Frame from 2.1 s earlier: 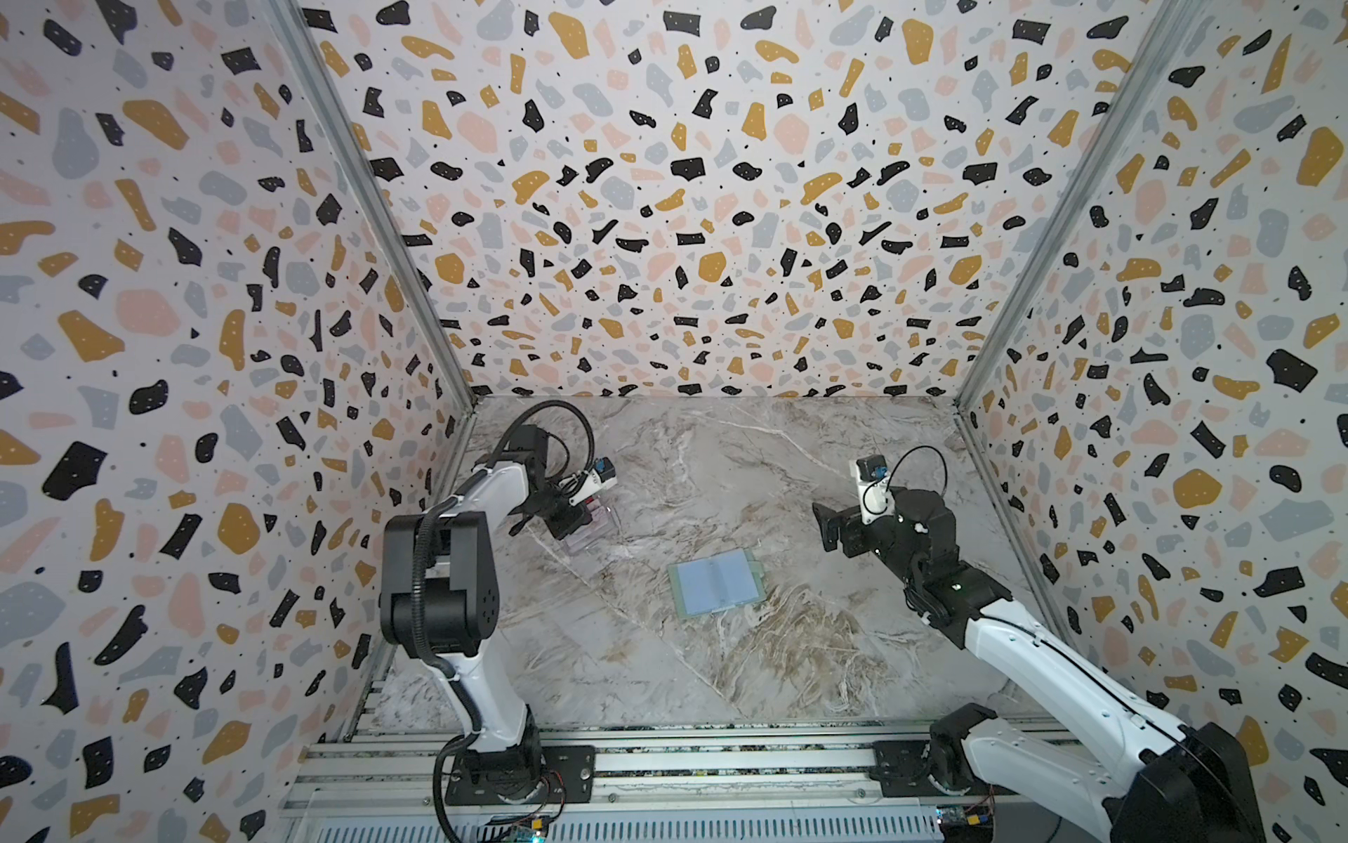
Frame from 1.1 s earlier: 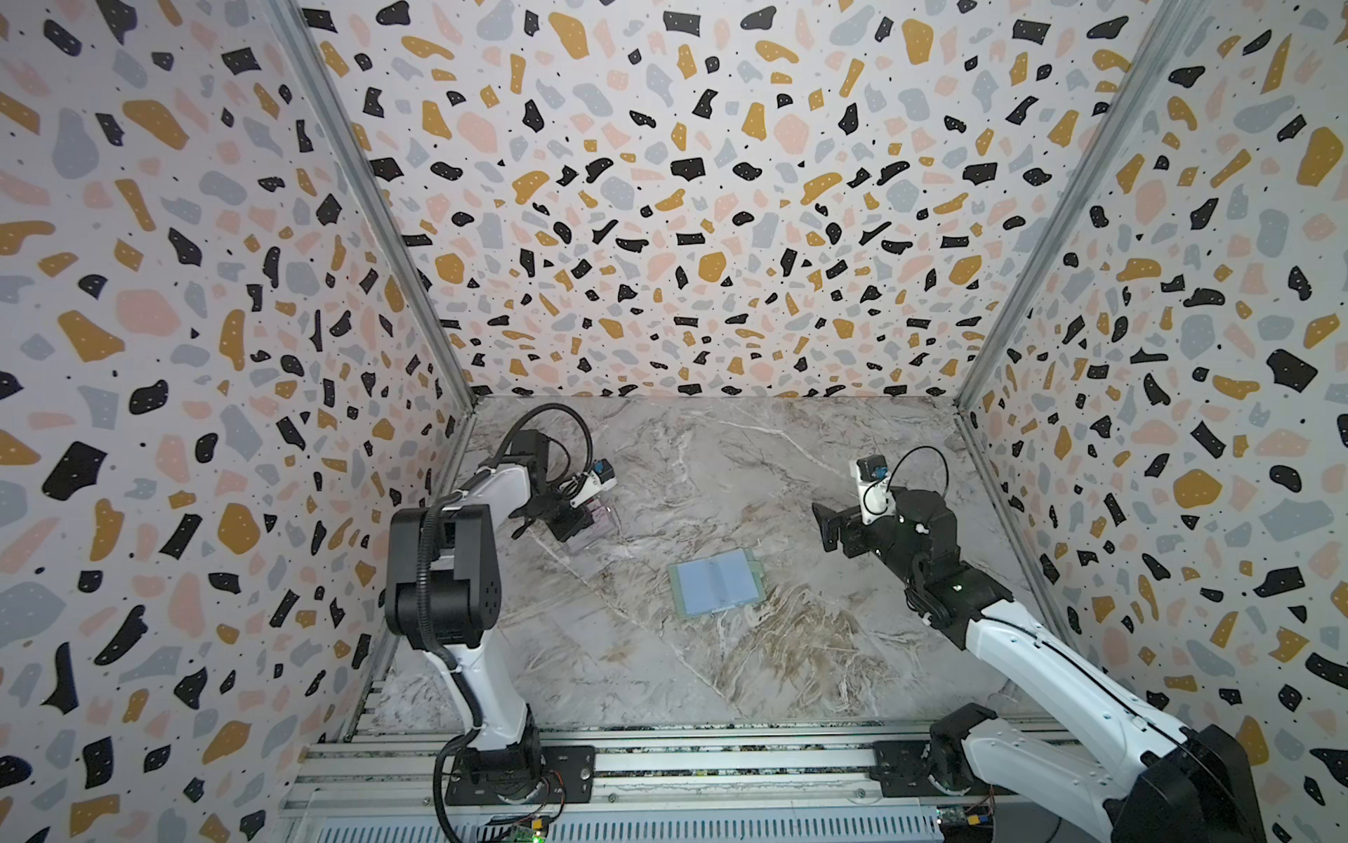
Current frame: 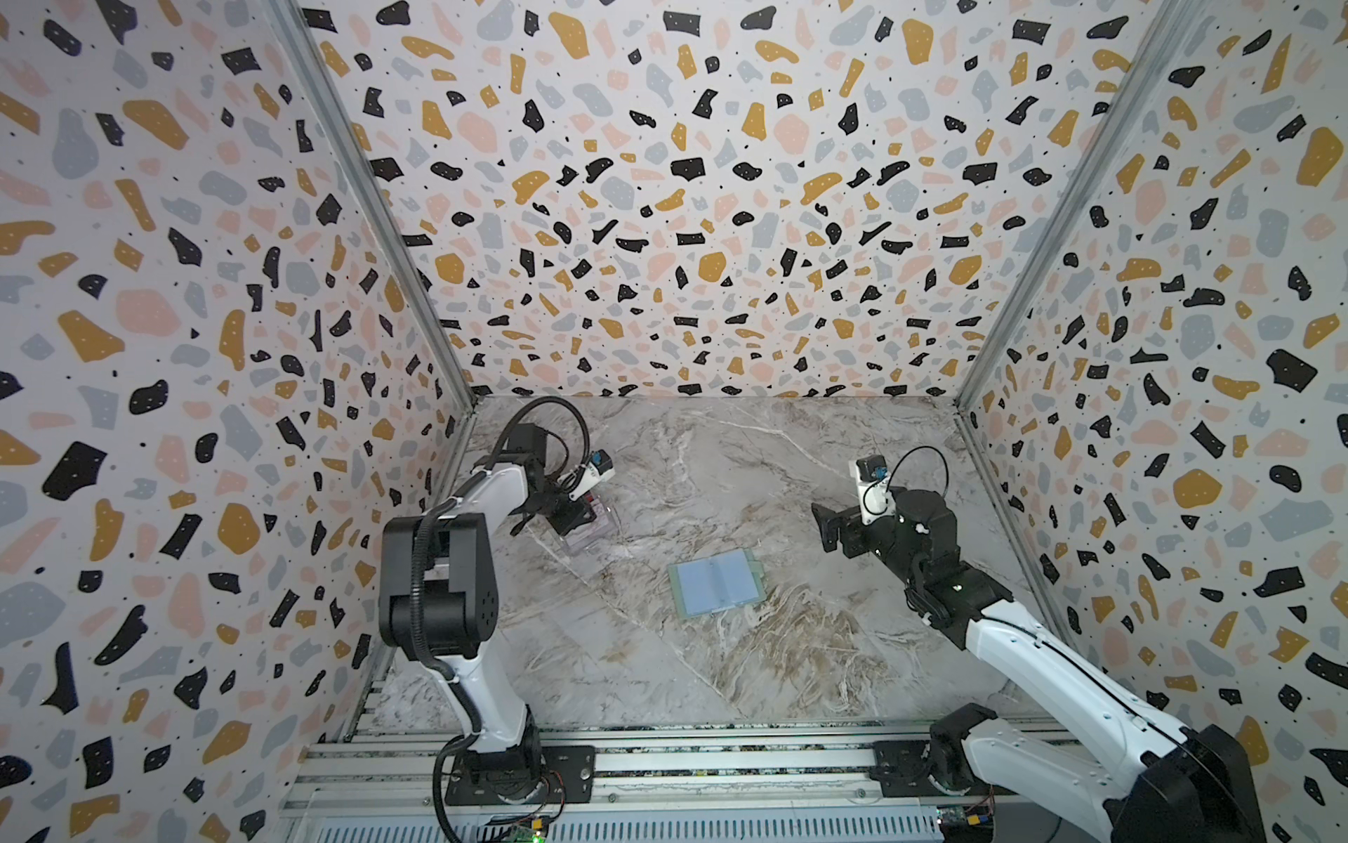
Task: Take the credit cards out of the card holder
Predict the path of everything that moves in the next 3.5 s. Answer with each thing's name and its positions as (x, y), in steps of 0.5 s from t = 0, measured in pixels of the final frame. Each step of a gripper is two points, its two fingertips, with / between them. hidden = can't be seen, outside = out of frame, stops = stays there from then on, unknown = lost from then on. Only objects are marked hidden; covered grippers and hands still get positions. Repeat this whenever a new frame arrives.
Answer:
robot's left gripper: (587, 507)/(593, 514) (578, 496)/(587, 506) (539, 470)/(558, 482) (521, 473)/(556, 481) (508, 511)/(558, 510) (504, 496)/(560, 493) (510, 528)/(565, 524) (513, 526)/(567, 522)
robot's right gripper: (815, 505)/(866, 488) (817, 504)/(868, 488) (830, 497)/(884, 485) (867, 476)/(924, 474) (888, 503)/(943, 508) (882, 516)/(935, 519) stops

